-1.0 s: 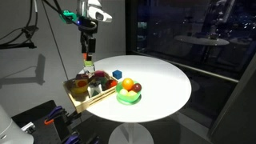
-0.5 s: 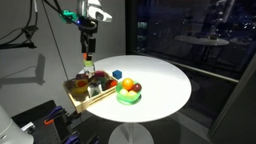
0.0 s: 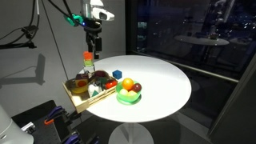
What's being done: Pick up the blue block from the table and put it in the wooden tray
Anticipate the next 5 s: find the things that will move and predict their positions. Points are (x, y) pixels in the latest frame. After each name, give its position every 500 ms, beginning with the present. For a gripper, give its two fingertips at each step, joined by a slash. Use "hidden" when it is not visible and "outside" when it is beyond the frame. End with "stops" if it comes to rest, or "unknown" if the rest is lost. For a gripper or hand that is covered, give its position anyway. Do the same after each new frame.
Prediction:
gripper: (96, 59)/(90, 53) (105, 55)/(99, 50) (113, 56)/(106, 52) (117, 59)/(111, 56) (119, 66)/(113, 63) (119, 68)/(113, 65) (119, 70)/(113, 67) (119, 73)/(113, 69) (120, 74)/(114, 70) (121, 75)/(117, 73) (121, 73)/(117, 70)

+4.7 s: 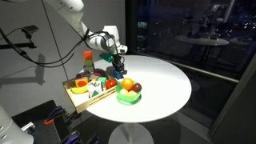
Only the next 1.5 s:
blue block: (118, 74) (116, 73) (113, 73) (109, 74)
gripper: (121, 74)/(117, 72) (120, 72)/(116, 70) (115, 72)/(111, 69) (110, 73)/(103, 70)

